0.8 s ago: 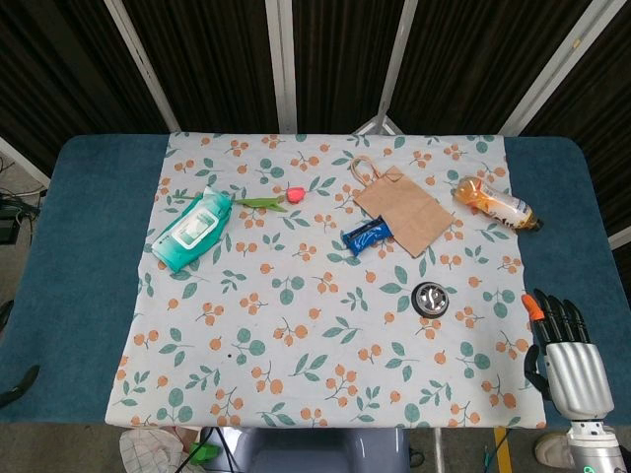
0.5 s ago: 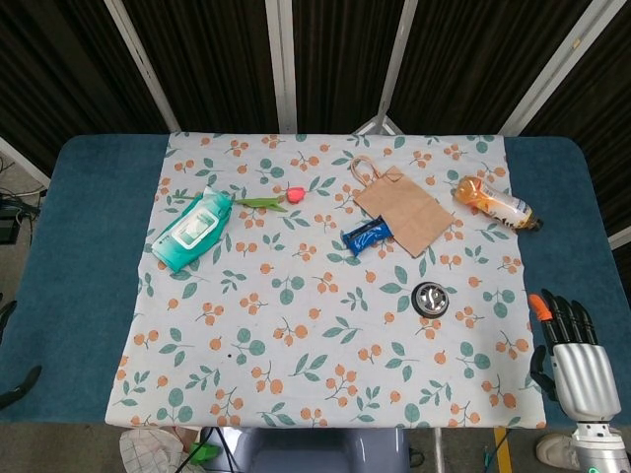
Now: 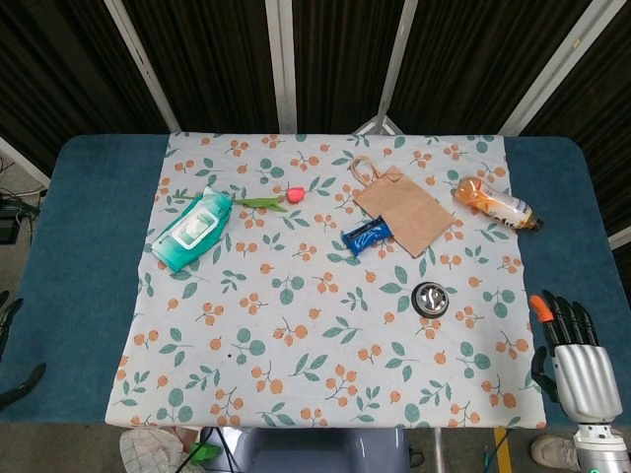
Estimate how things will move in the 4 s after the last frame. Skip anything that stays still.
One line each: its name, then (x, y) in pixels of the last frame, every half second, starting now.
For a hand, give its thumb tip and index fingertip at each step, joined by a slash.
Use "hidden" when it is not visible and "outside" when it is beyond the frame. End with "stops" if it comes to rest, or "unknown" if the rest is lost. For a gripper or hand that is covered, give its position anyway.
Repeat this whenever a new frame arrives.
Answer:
left robot hand: (43, 366)/(21, 301) (43, 369)/(21, 303) (43, 366)/(20, 301) (44, 364)/(20, 299) (45, 363)/(22, 298) (43, 362)/(20, 297) (42, 363)/(19, 297) (41, 366)/(17, 301) (34, 367)/(6, 302)
right robot hand: (543, 348)/(533, 298) (484, 342)/(470, 294) (452, 318)/(439, 274) (426, 298)/(414, 258) (419, 296)/(408, 260) (411, 294)/(400, 260) (412, 282)/(401, 243) (481, 303)/(468, 254) (518, 341)/(508, 292)

